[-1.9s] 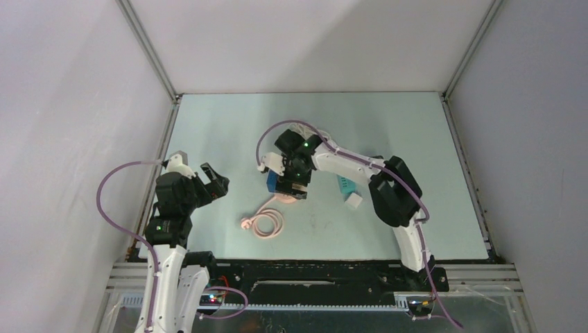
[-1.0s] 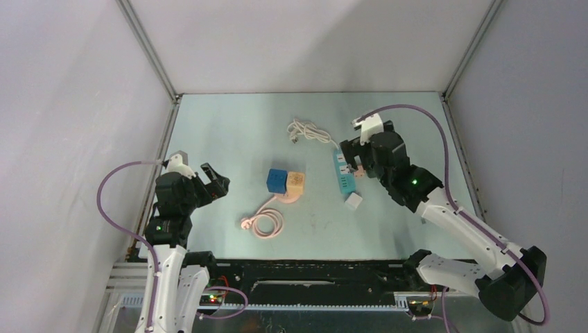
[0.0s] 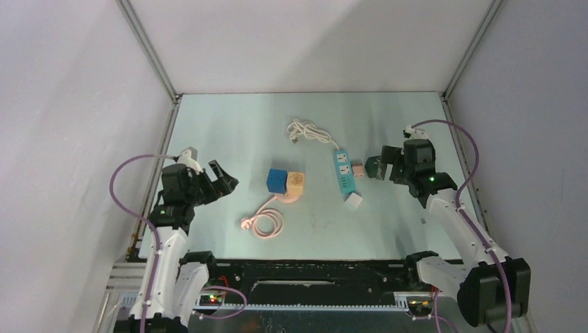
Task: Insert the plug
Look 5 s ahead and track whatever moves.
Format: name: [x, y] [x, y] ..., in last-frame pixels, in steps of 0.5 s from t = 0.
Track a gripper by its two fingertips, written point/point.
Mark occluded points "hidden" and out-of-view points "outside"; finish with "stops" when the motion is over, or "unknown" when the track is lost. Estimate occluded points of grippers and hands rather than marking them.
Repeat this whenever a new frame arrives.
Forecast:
dark green cube adapter: [374, 167] [374, 167] [374, 167] [371, 155] [349, 166] [336, 179] [331, 178] [328, 179] [327, 179] [328, 180] [319, 182]
robot's left gripper: [215, 190]/[236, 181] [223, 196]/[244, 189] [223, 196]/[244, 189] [229, 191]/[249, 185] [277, 186]/[292, 195] [304, 175]/[312, 201] [300, 168]/[309, 204] [318, 165]/[326, 202] [328, 164]/[334, 194] [333, 168]/[338, 191] [324, 168]/[329, 192]
robot's right gripper: [379, 170]/[406, 174] [370, 165]/[394, 166] [368, 165]/[382, 165] [366, 153]/[381, 153] [346, 168]/[357, 166] [336, 179]/[342, 177] [332, 176]/[334, 174] [329, 177]/[330, 174] [328, 177]/[329, 175] [329, 178]/[329, 175] [353, 170]/[359, 166]

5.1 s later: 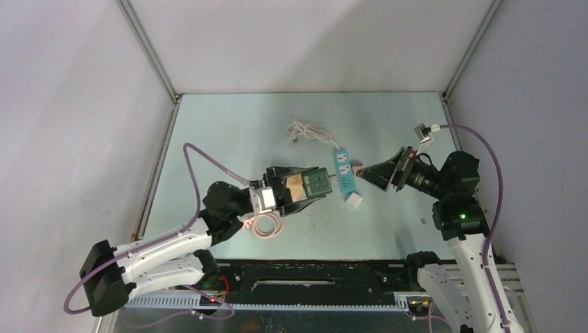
dark green cube adapter: [316, 183] [302, 192] [293, 198] [281, 202] [276, 208] [280, 219] [286, 233] [290, 241] [292, 240] [301, 227] [320, 204]
teal power strip: [345, 173] [345, 173] [345, 173] [345, 173] [338, 180] [330, 189] stops
robot's left gripper: [319, 170]/[325, 194] [304, 183]/[310, 204] [291, 193]/[300, 210] [278, 194]/[287, 211] [271, 197]/[279, 215] [281, 210]/[276, 228] [293, 228]/[281, 239] [297, 241]/[283, 247] [300, 239]/[286, 244] [304, 223]/[288, 241] [293, 195]/[304, 229]
robot's right gripper: [357, 170]/[366, 168] [360, 185]/[382, 187] [340, 186]/[364, 183] [329, 156]/[352, 149] [325, 166]/[340, 158] [323, 183]/[340, 169] [321, 230]/[320, 198] [305, 258]/[296, 224] [290, 251]/[286, 221] [292, 235]/[292, 216] [323, 201]/[329, 182]

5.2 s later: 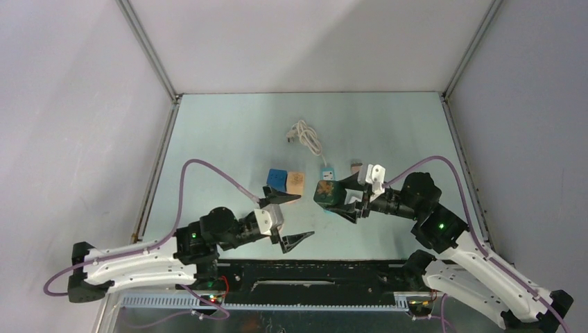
dark green cube adapter: [329, 193] [327, 206] [323, 212] [318, 208] [299, 214] [301, 221] [302, 221] [315, 194] [334, 172] [338, 169] [330, 171]
robot's left gripper: [302, 197]/[314, 229] [309, 191]/[316, 223] [321, 204]/[322, 224] [315, 197]/[318, 219] [297, 204]/[296, 224] [295, 211]/[293, 231] [296, 210]/[294, 230] [277, 177]/[288, 209] [247, 179]/[270, 201] [234, 185]/[260, 202] [229, 186]/[256, 201]
robot's right gripper: [326, 205]/[331, 185] [326, 219]/[326, 198] [323, 225]/[323, 203] [323, 226]/[327, 191] [317, 227]/[319, 193] [302, 235]/[302, 205] [294, 228]/[294, 213] [307, 205]/[313, 189] [332, 166]/[347, 164] [334, 167]/[349, 168] [323, 168]/[338, 170]

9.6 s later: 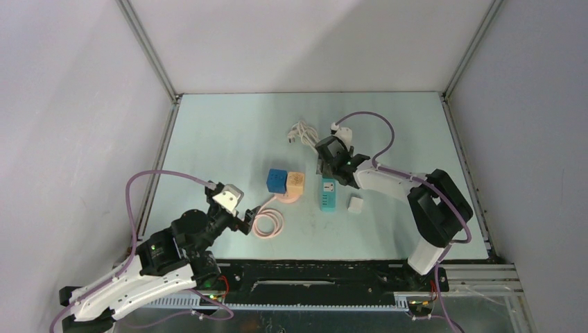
white charger plug: [356, 204] [356, 204] [356, 204] [356, 204] [356, 204] [356, 204] [356, 204] hidden hidden [358, 179] [358, 180]
robot's left gripper: [235, 187]/[260, 205] [234, 186]/[259, 204] [234, 186]/[259, 204] [234, 186]/[259, 204] [234, 186]/[259, 204] [236, 187]/[260, 205] [236, 187]/[260, 205] [238, 187]/[262, 205] [264, 183]/[286, 204] [313, 181]/[329, 206] [336, 171]/[355, 197]
robot's right gripper: [324, 170]/[339, 171] [323, 173]/[339, 174] [323, 173]/[338, 175] [318, 171]/[334, 172] [320, 188]/[346, 187] [351, 200]/[376, 201] [346, 206]/[368, 207] [351, 200]/[361, 201] [354, 177]/[364, 179] [348, 177]/[352, 181] [351, 175]/[353, 180]

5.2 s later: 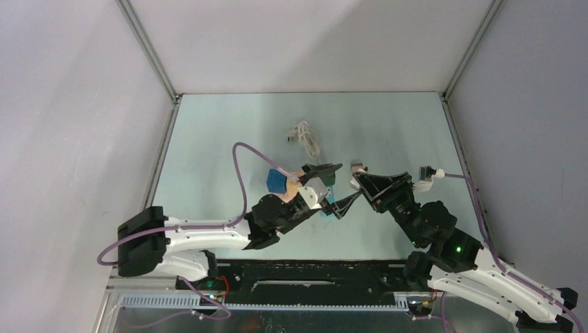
white charger plug: [357, 180] [357, 179] [345, 170] hidden hidden hidden [273, 175] stops
robot's left gripper: [343, 165]/[362, 190] [361, 169]/[370, 182] [356, 171]/[362, 179] [303, 168]/[310, 173] [272, 178]/[279, 183] [278, 176]/[284, 181] [273, 174]/[279, 177] [269, 174]/[276, 176] stops
robot's right gripper: [354, 174]/[355, 179] [353, 173]/[354, 178] [357, 173]/[362, 183] [370, 176]/[388, 185] [353, 191]/[376, 196] [350, 195]/[373, 199] [351, 200]/[373, 203] [351, 201]/[374, 204] stops

